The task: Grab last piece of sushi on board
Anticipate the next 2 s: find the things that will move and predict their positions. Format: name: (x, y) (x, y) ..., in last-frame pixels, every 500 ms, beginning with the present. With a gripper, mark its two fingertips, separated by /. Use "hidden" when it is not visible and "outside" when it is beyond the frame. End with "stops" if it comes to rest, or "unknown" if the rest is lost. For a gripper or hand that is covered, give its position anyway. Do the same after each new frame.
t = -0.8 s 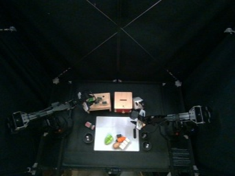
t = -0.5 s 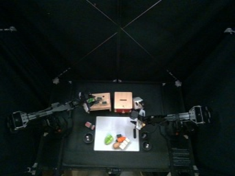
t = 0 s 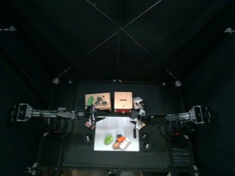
robot's left gripper: (105, 114)/(105, 121) (114, 127)/(112, 134) (119, 132)/(117, 141) (119, 133)/(118, 141) (119, 133)/(118, 139)

